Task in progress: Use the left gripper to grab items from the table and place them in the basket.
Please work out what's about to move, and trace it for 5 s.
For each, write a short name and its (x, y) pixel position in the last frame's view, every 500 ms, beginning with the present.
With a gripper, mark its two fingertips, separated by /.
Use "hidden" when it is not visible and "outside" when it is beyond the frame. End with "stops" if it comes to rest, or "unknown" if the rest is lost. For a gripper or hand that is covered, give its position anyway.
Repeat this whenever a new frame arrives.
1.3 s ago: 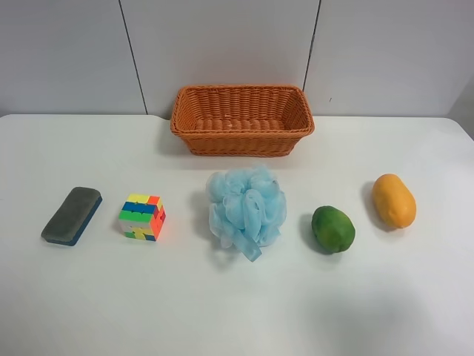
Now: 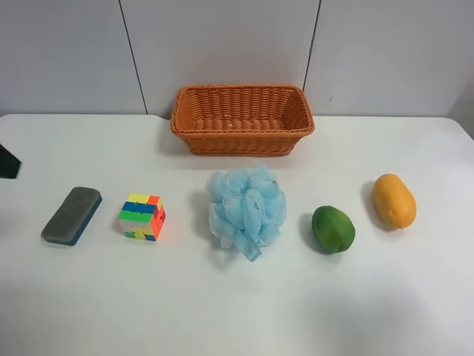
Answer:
multicolored puzzle cube: (142, 217) (142, 217) (142, 217) (142, 218) (140, 217) (152, 147) (194, 82) (225, 95) (232, 116) (220, 118) (217, 117)
black robot gripper: (16, 178)/(0, 175) (132, 201)/(76, 197) (155, 221)/(103, 216) (162, 232)/(117, 225) (157, 231)/(117, 223) (168, 159)/(130, 151) (207, 93)/(177, 86) (237, 107)/(210, 98) (249, 116)/(211, 104) (251, 118)/(207, 104) (191, 70)/(135, 47)

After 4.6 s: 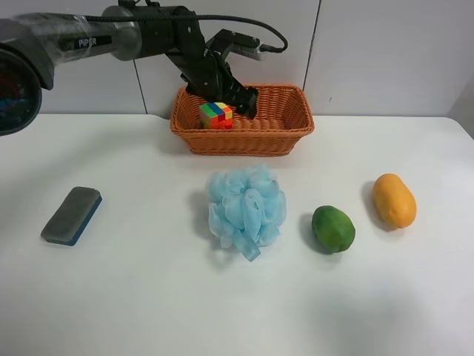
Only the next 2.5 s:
black robot gripper: (252, 119)/(206, 104) (176, 58)/(118, 33) outside outside outside outside

